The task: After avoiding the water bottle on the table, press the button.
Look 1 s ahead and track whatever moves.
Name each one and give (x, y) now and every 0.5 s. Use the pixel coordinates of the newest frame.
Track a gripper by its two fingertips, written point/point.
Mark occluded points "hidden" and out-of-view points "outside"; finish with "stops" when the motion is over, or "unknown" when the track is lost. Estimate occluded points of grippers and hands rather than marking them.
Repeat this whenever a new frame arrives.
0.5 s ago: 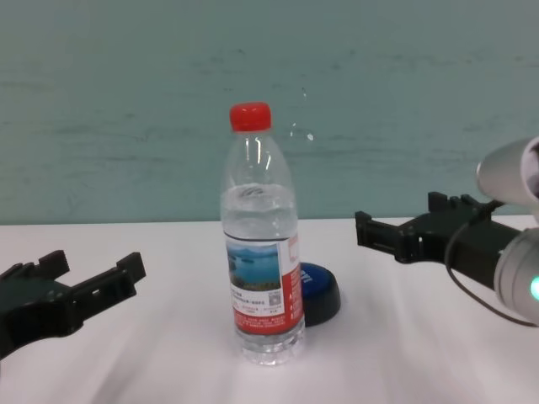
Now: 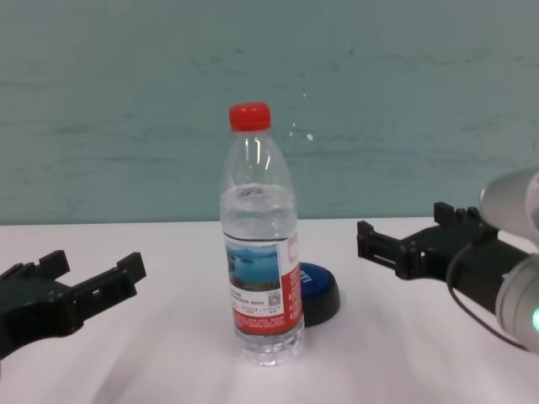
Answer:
robot's right gripper: (354, 217)/(426, 202) (360, 226)/(433, 212) (360, 228)/(434, 214)

